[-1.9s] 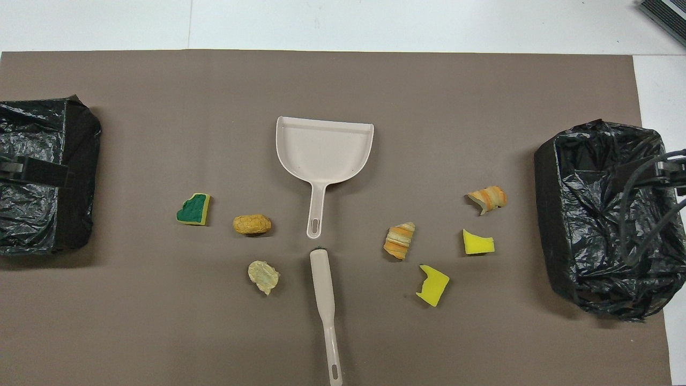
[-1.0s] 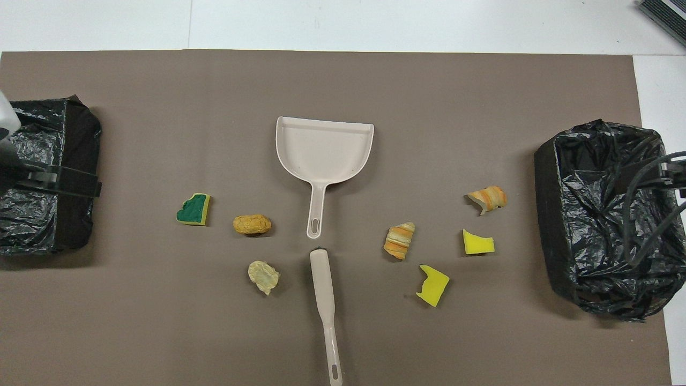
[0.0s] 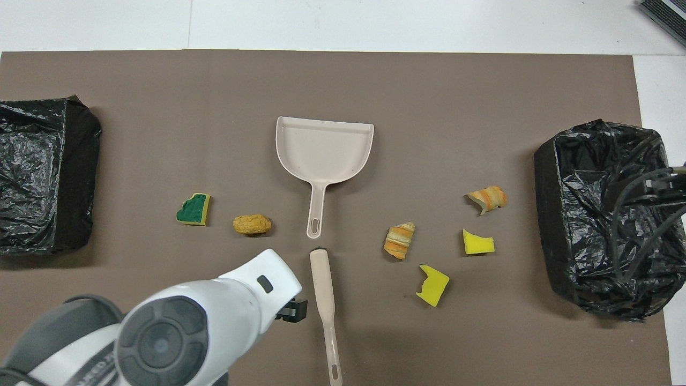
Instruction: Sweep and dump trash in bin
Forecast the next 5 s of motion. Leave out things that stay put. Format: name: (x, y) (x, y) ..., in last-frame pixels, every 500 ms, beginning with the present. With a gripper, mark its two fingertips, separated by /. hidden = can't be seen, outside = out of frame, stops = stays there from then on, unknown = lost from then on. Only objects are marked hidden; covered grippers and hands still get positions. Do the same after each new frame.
beige dustpan: (324, 159) (324, 159) (324, 159) (324, 159) (324, 159) (324, 159) (324, 159) (324, 159) (326, 157) (334, 143) (348, 141)
beige hand brush: (326, 313) (326, 313) (326, 313) (324, 313) (275, 282) (195, 235) (151, 222) (134, 221) (135, 223) (137, 225) (140, 228)
robot's left gripper: (293, 302)/(243, 297) (343, 331)/(299, 330) (346, 340)/(310, 341) (333, 340)/(320, 340) (286, 312)/(274, 312) (196, 262)/(184, 261) (136, 247)/(124, 246) (130, 248)/(118, 247) (134, 250)/(122, 249) stops
robot's right gripper: (666, 208)/(607, 205) (609, 204)/(554, 205) (518, 195)/(470, 191) (446, 208)/(400, 199) (392, 217)/(349, 202) (345, 229)/(304, 215) (332, 223)/(300, 215) (326, 217)/(301, 212) (325, 217)/(307, 214) (331, 206)/(316, 206) (393, 187)/(380, 195)

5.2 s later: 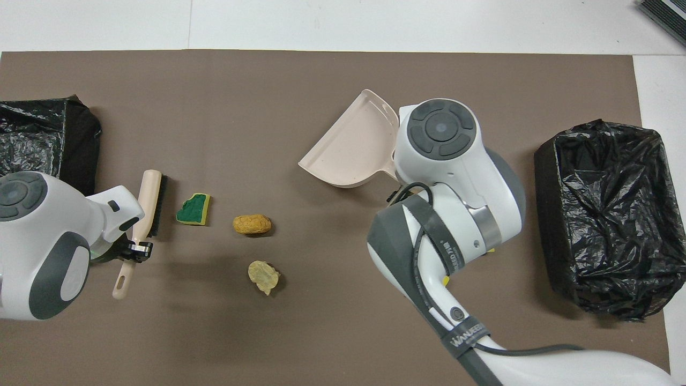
beige dustpan: (356, 147) (368, 174) (370, 204) (369, 215) (363, 221) (367, 222) (367, 222) (367, 222) (366, 221) (360, 218) (353, 213)
beige hand brush: (141, 229) (171, 239) (208, 247) (215, 272) (232, 310) (269, 301) (288, 277) (315, 272) (312, 264) (246, 231) (215, 216)
green and yellow sponge piece: (194, 209) (209, 209) (236, 209) (257, 213) (259, 213) (259, 213) (261, 204) (266, 196) stops
golden brown nugget: (252, 224) (257, 226) (265, 229) (278, 235) (280, 236) (280, 236) (300, 216) (322, 200) (325, 193) (321, 191) (316, 187)
pale croissant piece: (263, 277) (263, 277) (263, 277) (263, 277) (265, 275) (272, 265) (301, 243) (336, 237) (352, 241) (343, 238) (335, 233)
robot's left gripper: (138, 256)/(126, 255) (163, 263)/(151, 262) (208, 271)/(197, 270) (223, 296)/(211, 297) (250, 330)/(238, 336) (291, 319)/(281, 326) (301, 287)/(290, 290) (329, 300)/(318, 299) (324, 298)/(312, 298) (252, 252)/(240, 254) (207, 237)/(196, 238)
robot's right gripper: (416, 179)/(406, 190) (438, 177)/(435, 191) (434, 185)/(435, 199) (433, 192)/(436, 206) (428, 200)/(430, 214) (431, 205)/(432, 220) (431, 206)/(432, 220) (431, 206)/(432, 220) (431, 207)/(432, 221) (424, 210)/(424, 225) (417, 209)/(415, 223)

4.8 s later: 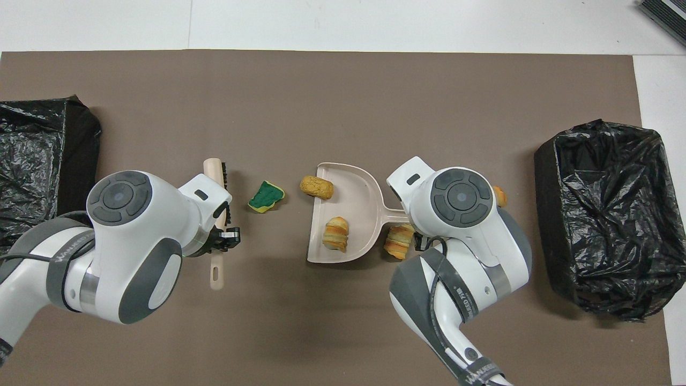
beige dustpan: (354, 213) (353, 212) (351, 213) (350, 211) (347, 204) (353, 196) (403, 177) (479, 164) (567, 181) (641, 202) (657, 224)
beige hand brush: (215, 221) (215, 210) (263, 220) (308, 243) (303, 254) (274, 262) (262, 285) (279, 318) (316, 334) (337, 343) (335, 341)
green and yellow sponge piece: (266, 196) (266, 196) (287, 197) (331, 207) (330, 204) (338, 195) (386, 175) (459, 164) (543, 178) (615, 195) (587, 231)
golden brown nugget: (316, 187) (315, 187) (315, 187) (337, 184) (336, 174) (343, 165) (393, 145) (465, 131) (543, 145) (611, 163) (598, 191)
pale croissant piece: (336, 234) (334, 233) (331, 233) (341, 233) (347, 233) (354, 226) (403, 208) (476, 197) (564, 211) (639, 228) (606, 249)
robot's left gripper: (223, 244)/(212, 246) (220, 235)/(210, 235) (267, 244)/(256, 243) (314, 270)/(303, 268) (314, 280)/(303, 280) (284, 286)/(272, 287) (268, 309)/(255, 311) (287, 350)/(275, 351) (331, 368)/(319, 369) (347, 377)/(335, 378) (346, 370)/(324, 371)
robot's right gripper: (418, 209)/(416, 224) (416, 210)/(415, 224) (413, 211)/(412, 225) (413, 213)/(411, 227) (409, 208)/(407, 222) (416, 197)/(414, 211) (474, 177)/(472, 192) (558, 163)/(557, 178) (658, 165)/(659, 181) outside outside

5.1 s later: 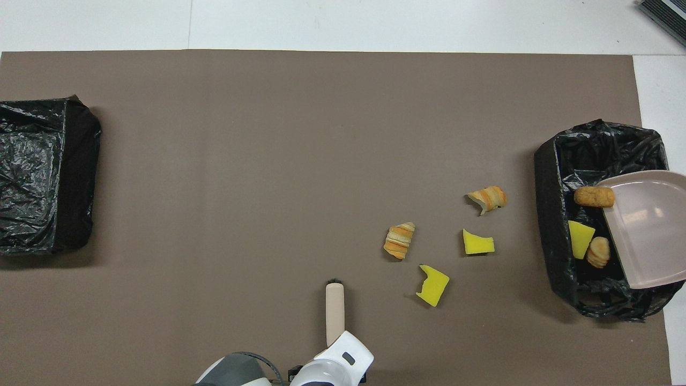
beige dustpan: (658, 227) (675, 230) (622, 208) (545, 183) (458, 156) (401, 157) (356, 162) (331, 167) (326, 168) stops
golden brown nugget: (594, 196) (592, 215) hidden (590, 219) hidden hidden (587, 219) stops
robot's left gripper: (346, 367)/(318, 368) (309, 299)/(266, 302) (228, 237)/(177, 236) (127, 211)/(67, 202) (109, 185)/(49, 178) (98, 178)/(37, 168) (98, 179)/(38, 167) (98, 180)/(38, 167) (97, 179)/(37, 167) (99, 179)/(39, 167) (117, 181)/(59, 166)
robot's right gripper: outside outside outside (637, 192)/(632, 209) (531, 203)/(518, 215) (436, 214)/(421, 219) (363, 221)/(348, 221) (332, 221)/(313, 220) (350, 244)/(305, 242) (356, 329)/(312, 326) (350, 376)/(310, 372)

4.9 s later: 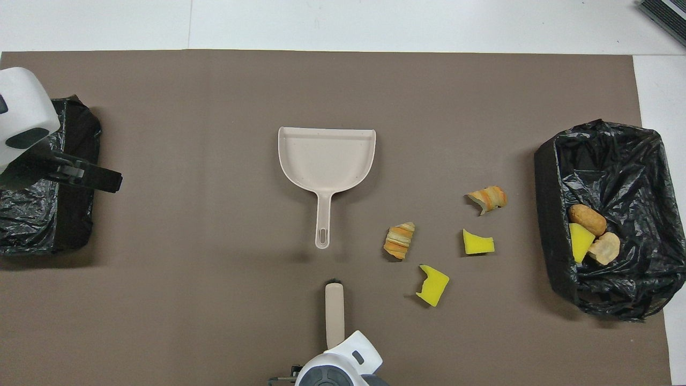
beige dustpan: (326, 168) (326, 168) (326, 168) (326, 168) (326, 168) (325, 167) (322, 163) (308, 183) (307, 203) (309, 219) (316, 228)
beige hand brush: (334, 341) (337, 340) (362, 331) (405, 307) (465, 264) (516, 220) (504, 216) (447, 234) (466, 249) (502, 265) (510, 279)
curved striped croissant tip: (487, 199) (487, 199) (487, 199) (487, 199) (487, 199) (486, 200) (482, 200) (426, 219) (412, 225) stops
robot's left gripper: (113, 181)/(54, 166) (157, 177)/(102, 158) (223, 182)/(173, 165) (290, 192)/(246, 180) (337, 207)/(297, 198) (340, 214)/(311, 210) (316, 209)/(303, 205) (276, 223)/(265, 213) (262, 233)/(255, 221) (255, 239)/(252, 225) (261, 240)/(260, 226)
robot's right gripper: (351, 374)/(308, 370) (340, 373)/(324, 372) (343, 370)/(332, 369) (415, 337)/(402, 336) (481, 279)/(469, 280) (532, 231)/(520, 234) (514, 231)/(502, 233) (455, 252)/(444, 254) (470, 269)/(458, 271) (516, 283)/(504, 284) (517, 300)/(506, 300)

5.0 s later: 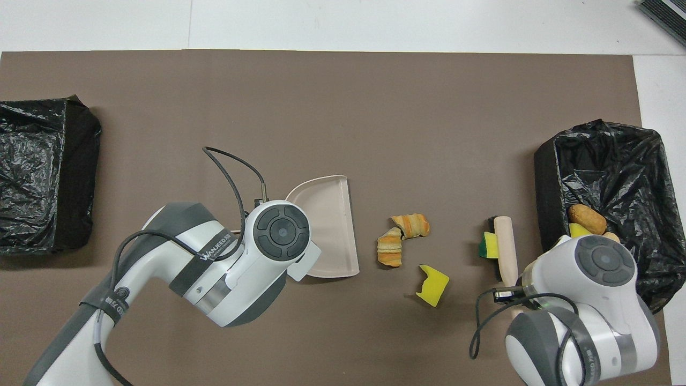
beige dustpan: (316, 228) (316, 228) (315, 230) (314, 231) (314, 233) (314, 238) (317, 248) (319, 255) (319, 253) (317, 247) (314, 238)
beige hand brush: (510, 279) (469, 280) (406, 269) (360, 271) (376, 278) (428, 306) (451, 329) (420, 325) (388, 315) (385, 312) (394, 304)
striped croissant chunk: (389, 248) (389, 248) (377, 250) hidden hidden hidden hidden hidden hidden hidden (309, 247)
curved striped croissant tip: (411, 225) (411, 225) (380, 218) (338, 210) (322, 209) (324, 215) (329, 225) (332, 232) (331, 227) (328, 218) (323, 206)
small yellow sponge wedge: (489, 246) (447, 248) (392, 234) (340, 235) (323, 239) (326, 245) (331, 256) (334, 263) (326, 252) (310, 230) (298, 211)
notched yellow sponge piece: (433, 285) (433, 285) hidden hidden hidden (408, 289) (408, 289) (388, 281) (356, 261) (333, 238) (316, 220)
robot's left gripper: (261, 240)/(260, 226) (261, 239)/(260, 225) (260, 241)/(259, 227) (259, 241)/(258, 228) (258, 242)/(258, 228) (257, 244)/(257, 230) (265, 257)/(266, 243) (265, 259)/(266, 245) (265, 259)/(265, 244) (265, 254)/(265, 240) (263, 246)/(263, 232)
robot's right gripper: (517, 300)/(505, 300) (474, 301)/(463, 302) (413, 289)/(402, 289) (351, 293)/(340, 292) (369, 300)/(357, 299) (440, 323)/(428, 323) (469, 361)/(457, 360) (427, 354)/(416, 353) (362, 332)/(351, 332) (366, 338)/(355, 340) (411, 328)/(399, 330)

